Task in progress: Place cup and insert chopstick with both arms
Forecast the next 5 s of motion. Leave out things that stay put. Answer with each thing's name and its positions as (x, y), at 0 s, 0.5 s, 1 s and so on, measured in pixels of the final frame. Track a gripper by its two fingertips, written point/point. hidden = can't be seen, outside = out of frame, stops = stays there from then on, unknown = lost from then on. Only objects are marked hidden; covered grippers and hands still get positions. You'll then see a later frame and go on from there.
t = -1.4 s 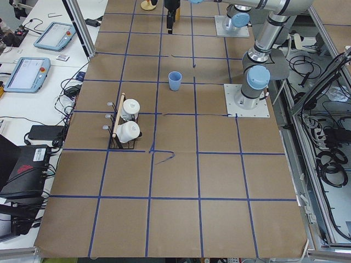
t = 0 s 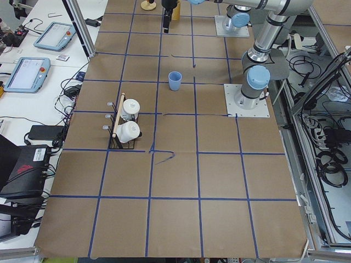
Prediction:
light blue cup: (175, 81) (175, 81) (175, 81) (175, 81) (175, 81) (174, 80) (170, 76) (165, 70) (160, 56) (158, 49) (159, 49)
right gripper: (166, 33)/(166, 31) (167, 37)/(167, 35) (169, 42)/(169, 39) (170, 51)/(170, 47) (172, 66)/(172, 62) (172, 77)/(172, 74) (168, 71)/(168, 69) (164, 64)/(164, 62) (159, 50)/(159, 49) (157, 43)/(157, 41) (158, 42)/(158, 40)

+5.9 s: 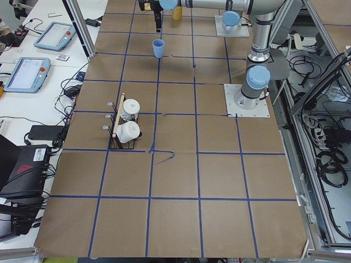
pink chopstick: hidden hidden hidden hidden (154, 23) (157, 28) (160, 34) (162, 43) stops
right gripper: (159, 32)/(159, 29) (170, 37)/(170, 34) stops
left gripper: outside outside outside outside (152, 9)/(154, 9) (155, 14)/(157, 15) (158, 20)/(160, 20) (155, 14)/(162, 20) outside outside outside

